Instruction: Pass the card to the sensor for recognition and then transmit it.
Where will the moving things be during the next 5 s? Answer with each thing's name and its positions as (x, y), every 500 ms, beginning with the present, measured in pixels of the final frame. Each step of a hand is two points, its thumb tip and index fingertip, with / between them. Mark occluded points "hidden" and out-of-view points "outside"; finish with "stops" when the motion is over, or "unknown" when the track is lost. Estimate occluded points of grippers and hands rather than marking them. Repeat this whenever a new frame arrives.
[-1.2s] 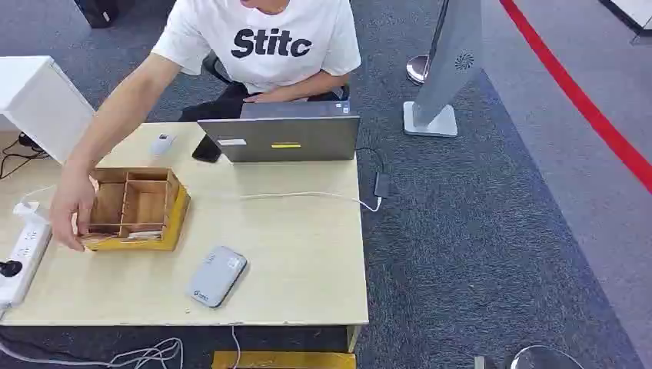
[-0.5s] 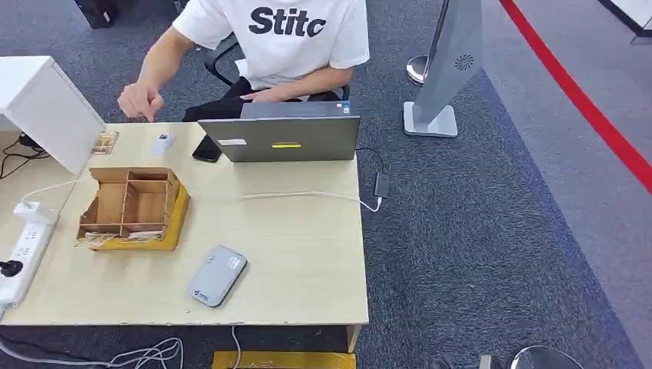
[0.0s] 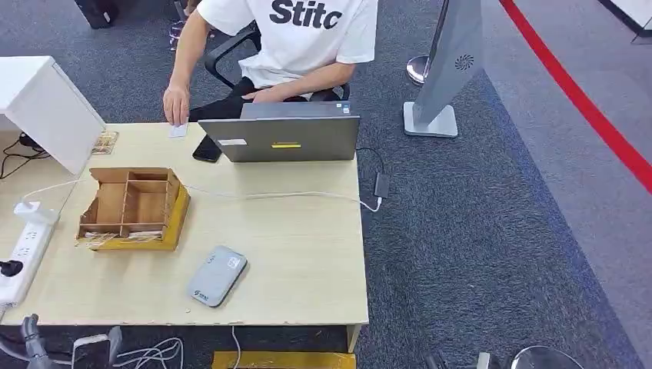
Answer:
white card: (178, 128) (160, 121) (121, 192) (100, 169) (89, 164) (152, 227) (189, 269) (193, 280) (190, 279) (115, 199) (83, 163)
left robot hand: (116, 329)/(35, 316) (130, 277)/(67, 235) (124, 228)/(80, 173) (99, 178)/(87, 147) (90, 171)/(85, 158) (153, 234)/(150, 222) (189, 274)/(187, 262) (186, 282)/(183, 270) (178, 280)/(174, 268) (115, 205)/(110, 193) (84, 172)/(78, 160)
right robot hand: outside (483, 348)/(428, 343) (470, 332)/(416, 330) (459, 323)/(407, 324) (457, 321)/(405, 322) (465, 328)/(412, 325) (466, 329)/(413, 326) (464, 328)/(410, 325) (464, 327)/(410, 324) (457, 323)/(404, 323) (454, 320)/(401, 321)
human hand on the left: (185, 119)/(177, 125) (150, 114)/(140, 118) (119, 178)/(106, 182) (90, 158)/(78, 156) (86, 153)/(75, 151) (189, 106)/(176, 106) (231, 96)/(220, 100) (230, 101)/(221, 107) (217, 79)/(206, 82) (180, 118)/(170, 125) (108, 113)/(88, 147)

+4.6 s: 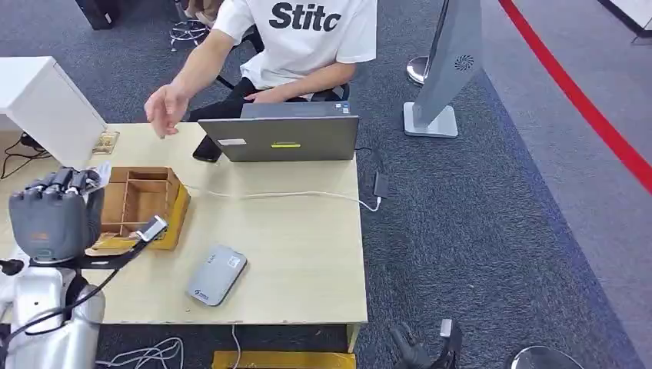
white card: (97, 178) (79, 159) (80, 161) (152, 134) (142, 137) (133, 141) (123, 145) stops
tan patterned card: (96, 241) (96, 241) (96, 241) hidden hidden hidden hidden (109, 240) hidden hidden hidden
left robot hand: (100, 187)/(95, 174) (79, 168)/(74, 156) (80, 171)/(75, 158) (120, 215)/(107, 167) (120, 231)/(108, 182) (120, 246)/(110, 196) (119, 262)/(111, 211) (108, 260)/(105, 209) (126, 249)/(119, 197) (136, 246)/(131, 206) (142, 242)/(139, 217)
human hand on the left: (171, 129)/(162, 138) (92, 109)/(69, 150) (93, 110)/(71, 152) (154, 128)/(153, 139) (139, 135)/(134, 144) (125, 141)/(115, 150) (110, 147)/(97, 156) (114, 140)/(94, 148) (206, 100)/(199, 106) (188, 119)/(162, 121) (174, 145)/(138, 147)

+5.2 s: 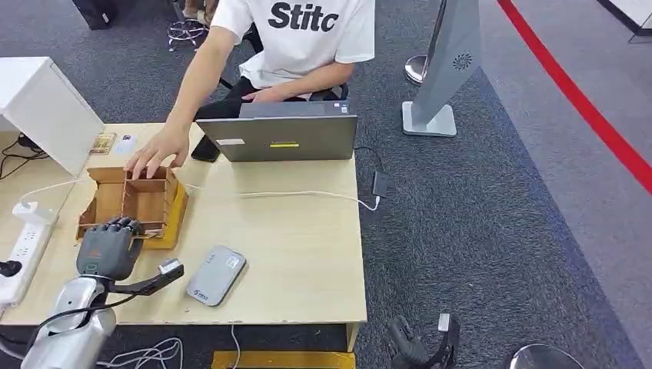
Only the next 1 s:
tan patterned card: (141, 236) (142, 235) (106, 181)
left robot hand: (140, 240)/(137, 224) (140, 239)/(138, 225) (104, 187)/(102, 174)

